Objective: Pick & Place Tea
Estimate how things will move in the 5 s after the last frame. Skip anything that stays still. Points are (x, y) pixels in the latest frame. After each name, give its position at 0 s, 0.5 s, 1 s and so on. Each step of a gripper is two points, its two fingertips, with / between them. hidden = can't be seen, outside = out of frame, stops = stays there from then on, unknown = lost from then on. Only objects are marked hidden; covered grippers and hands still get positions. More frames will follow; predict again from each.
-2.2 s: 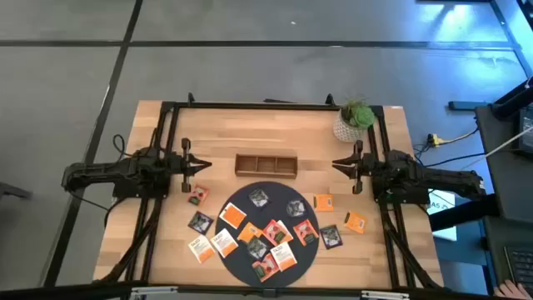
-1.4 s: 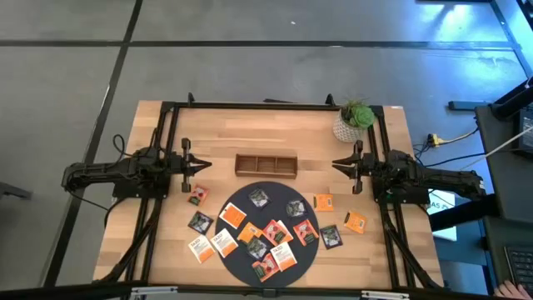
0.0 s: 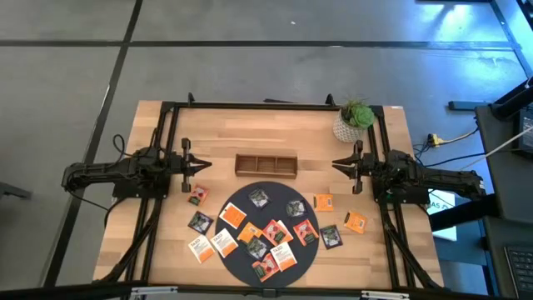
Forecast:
robot's left gripper: (212, 165)/(212, 165) (212, 165)/(212, 165) (212, 165)/(212, 165) (212, 165)/(212, 165) (212, 165)/(212, 165) (207, 156)/(207, 157) stops
robot's right gripper: (332, 165)/(332, 162) (332, 165)/(332, 162) (332, 165)/(332, 162) (333, 163)/(333, 159) (331, 145)/(332, 142) (318, 168)/(319, 166) (320, 181)/(323, 180) (321, 196)/(326, 188) (319, 200)/(320, 192) stops

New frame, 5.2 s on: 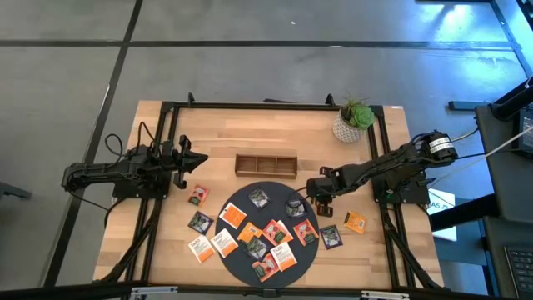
orange and red tea packet: (321, 202) (312, 186) (302, 170) (296, 168) (291, 175) (289, 180) stops
robot's left gripper: (208, 157)/(208, 158) (205, 157)/(204, 158) (213, 156)/(213, 156) (257, 169)/(257, 169) (284, 181)/(283, 183) (289, 179)/(284, 185) (289, 180)/(282, 186) (286, 184)/(281, 189) (286, 183)/(282, 187) (284, 187)/(279, 191) (285, 188)/(280, 191)
robot's right gripper: (319, 196)/(319, 195) (319, 194)/(319, 194) (298, 168)/(298, 168) (291, 157)/(291, 157) (290, 175)/(289, 175) (286, 178)/(285, 178) stops

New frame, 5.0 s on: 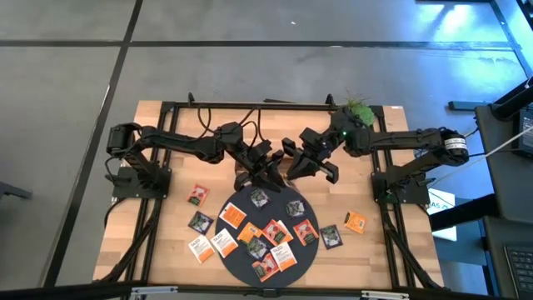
orange and red tea packet: (288, 181) (282, 166) (282, 141) (285, 137) (284, 139) (283, 140) (284, 138) (279, 133) (273, 127) stops
robot's left gripper: (285, 188)/(280, 191) (287, 167)/(285, 173) (286, 155)/(287, 161) (285, 149)/(287, 155) (284, 140)/(286, 146) (285, 143)/(285, 144) (282, 140)/(282, 140) (277, 130)/(277, 131) (269, 125)/(269, 125) stops
robot's right gripper: (286, 178)/(285, 178) (283, 159)/(283, 159) (282, 133)/(282, 133) (287, 130)/(287, 129) (284, 134)/(284, 133) (283, 135)/(283, 134) (295, 138)/(299, 129) (282, 151)/(286, 144) (282, 139)/(286, 135) (280, 135)/(284, 132) (277, 135)/(280, 132)

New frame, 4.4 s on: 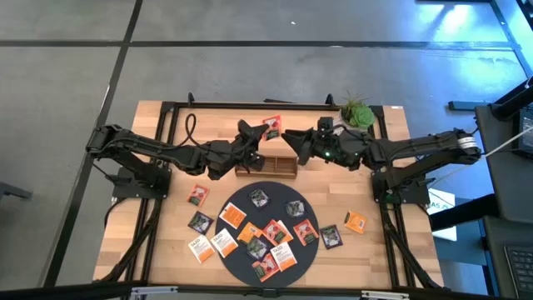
orange and red tea packet: (272, 127) (273, 128) (273, 128) (272, 128) (272, 128) (283, 128) (288, 143) (283, 161) (281, 165) stops
robot's left gripper: (268, 125)/(268, 125) (269, 126)/(269, 126) (269, 126)/(269, 126) (269, 126)/(269, 126) (270, 127)/(270, 130) (260, 138)/(261, 146) (265, 149)/(266, 157) (274, 159)/(276, 168) (280, 164)/(282, 173) (280, 166)/(281, 170) (280, 167)/(280, 168)
robot's right gripper: (282, 135)/(285, 132) (277, 135)/(281, 132) (278, 133)/(278, 133) (278, 133)/(278, 133) (278, 133)/(278, 133) (293, 124)/(293, 124) (297, 144)/(298, 144) (288, 164)/(288, 163) (287, 167)/(287, 166) (287, 167)/(287, 166) (291, 164)/(291, 163)

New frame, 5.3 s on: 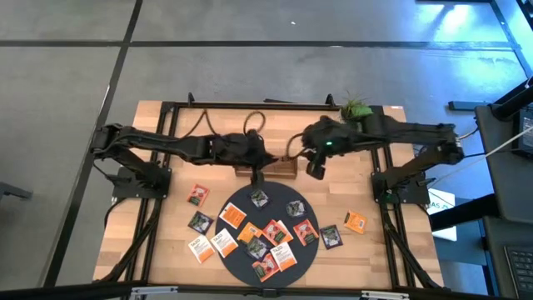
orange and red tea packet: (281, 159) (278, 149) (275, 152) (275, 153) (283, 151) (291, 155) (287, 159) stops
robot's left gripper: (278, 159)/(278, 159) (272, 145)/(272, 145) (271, 151)/(271, 151) (271, 151)/(271, 153) (270, 154)/(270, 160) (263, 160)/(263, 166) (263, 164)/(263, 170) (262, 164)/(263, 170) (262, 162)/(263, 168) (262, 162)/(263, 168) (262, 166)/(263, 172)
robot's right gripper: (301, 155)/(304, 147) (298, 154)/(302, 142) (284, 156)/(286, 144) (281, 153)/(281, 152) (295, 146)/(295, 146) (295, 156)/(295, 155) (289, 155)/(289, 155) (287, 157)/(287, 157) (290, 156)/(291, 152) (298, 162)/(300, 157) (321, 191)/(323, 187)

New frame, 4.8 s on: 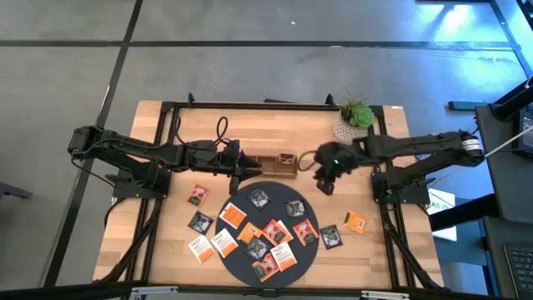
robot's left gripper: (262, 166)/(263, 173) (263, 168)/(262, 175) (272, 189)/(270, 195) (286, 202)/(284, 208) (292, 209)/(291, 215) (291, 209)/(290, 215) stops
robot's right gripper: (314, 179)/(316, 175) (315, 201)/(317, 197) (306, 202)/(308, 199) stops

